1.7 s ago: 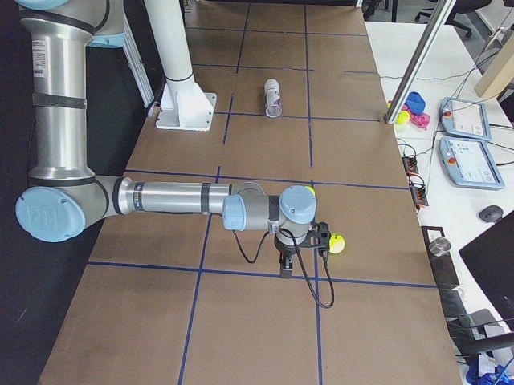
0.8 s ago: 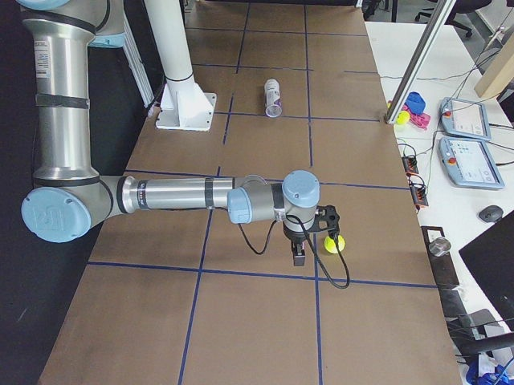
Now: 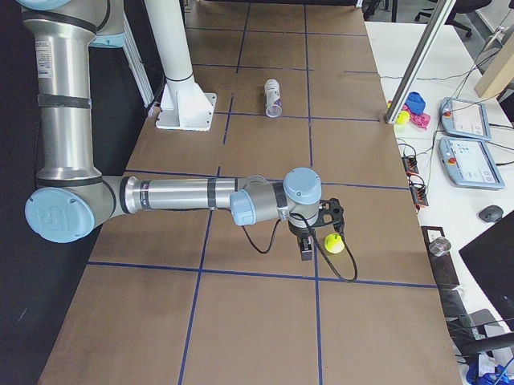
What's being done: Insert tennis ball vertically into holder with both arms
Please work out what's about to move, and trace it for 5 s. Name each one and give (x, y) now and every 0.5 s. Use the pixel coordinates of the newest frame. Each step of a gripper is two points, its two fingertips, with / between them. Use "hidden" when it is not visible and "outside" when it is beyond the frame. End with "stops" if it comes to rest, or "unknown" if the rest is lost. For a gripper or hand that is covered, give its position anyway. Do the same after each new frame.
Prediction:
robot's left gripper: outside/(308, 5) (319, 36)/(308, 40) (312, 63)/(297, 68) (296, 78)/(279, 84) (284, 85)/(266, 90) (281, 93)/(264, 96) (283, 99)/(265, 102) (284, 104)/(267, 107) stops

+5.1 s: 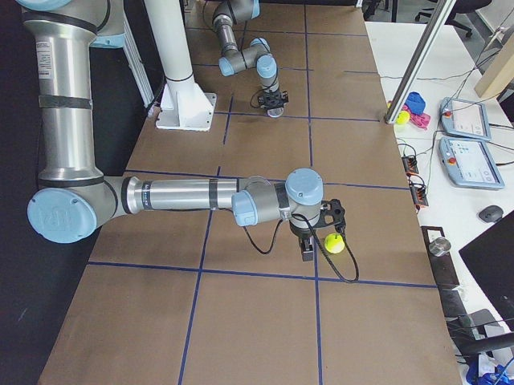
clear tennis ball can: (274, 99) (278, 93) (281, 86) (285, 80) (285, 81) (285, 82) (284, 85) (281, 93) stops
robot's left gripper: (283, 107)/(268, 110) (282, 107)/(269, 110) (286, 102)/(272, 105) (295, 91)/(279, 95) (299, 86)/(284, 90) (297, 77)/(282, 80) (296, 76)/(281, 79) (291, 87)/(277, 90) stops
robot's right gripper: (302, 228)/(306, 255) (302, 228)/(306, 255) (302, 228)/(306, 255) (301, 228)/(306, 255) (302, 228)/(306, 254) (302, 226)/(307, 253) (305, 223)/(310, 249) (312, 208)/(318, 233) (317, 186)/(324, 208) (320, 170)/(327, 189) (316, 172)/(323, 189)

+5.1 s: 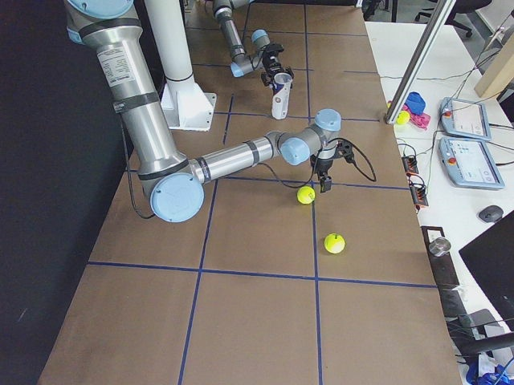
yellow tennis ball: (306, 195) (306, 195) (307, 192) (309, 183) (310, 146) (306, 112) (300, 91) (293, 69) (289, 63) (285, 68) (282, 77)
robot's right gripper: (316, 173)/(323, 190) (310, 179)/(318, 196) (302, 186)/(310, 202) (302, 188)/(307, 200) (308, 145)/(311, 157) (301, 99)/(302, 111) (294, 71)/(293, 83) (291, 59)/(289, 69) (289, 60)/(287, 70) (284, 66)/(282, 75) (281, 69)/(279, 78)

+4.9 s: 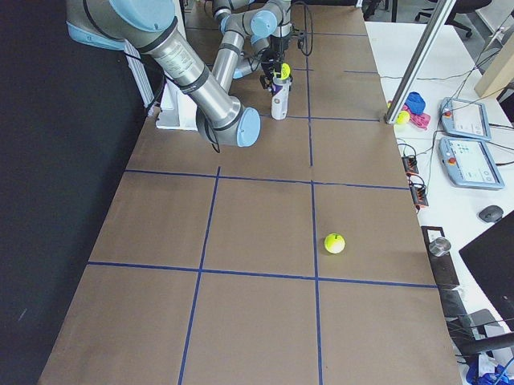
yellow tennis ball: (282, 71) (280, 95) (279, 111) stops
yellow tennis ball: (334, 243) (334, 243) (334, 243) (334, 243) (334, 243) (334, 243) (334, 243) (334, 243) (334, 243) (337, 236) (336, 218)
robot's right gripper: (281, 69)/(279, 78) (281, 68)/(279, 79) (281, 67)/(278, 79) (284, 74)/(284, 86) (307, 97)/(311, 111) (333, 142)/(343, 158) (346, 199)/(360, 217) (337, 227)/(351, 246) (330, 232)/(344, 250) (326, 237)/(338, 252) (333, 224)/(343, 236)

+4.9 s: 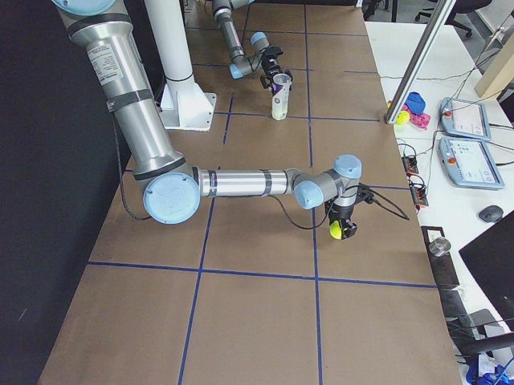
yellow tennis ball: (339, 229) (326, 180) (314, 130) (299, 96) (283, 71) (282, 71) (282, 75) (282, 84) (281, 93) (280, 100) (280, 100)
robot's left gripper: (291, 90)/(276, 94) (291, 90)/(276, 94) (291, 90)/(276, 94) (291, 90)/(276, 94) (291, 91)/(276, 95) (291, 90)/(276, 95) (292, 90)/(277, 94) (292, 90)/(277, 94) (293, 89)/(276, 93) (294, 83)/(278, 87) (297, 73)/(280, 77)
robot's right gripper: (331, 230)/(341, 242) (336, 187)/(345, 199) (314, 123)/(318, 135) (289, 85)/(289, 95) (280, 67)/(280, 77) (282, 63)/(282, 72) (282, 62)/(281, 74) (281, 61)/(281, 74) (287, 70)/(288, 83) (298, 89)/(302, 101) (305, 104)/(311, 117)

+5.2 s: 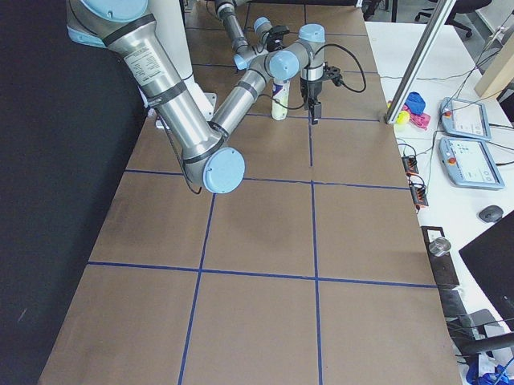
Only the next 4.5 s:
robot's left gripper: (301, 69)/(284, 74) (323, 63)/(308, 71) (337, 60)/(325, 70) (342, 47)/(333, 58) (342, 30)/(334, 41) (329, 13)/(323, 23) (311, 0)/(309, 8) outside/(298, 3) outside outside
robot's right gripper: (308, 112)/(315, 125) (315, 133)/(325, 147) (318, 151)/(330, 168) (312, 176)/(325, 196) (292, 211)/(302, 236) (273, 234)/(278, 261) (271, 238)/(274, 266) (271, 238)/(274, 265) (273, 242)/(277, 269) (274, 247)/(279, 274)

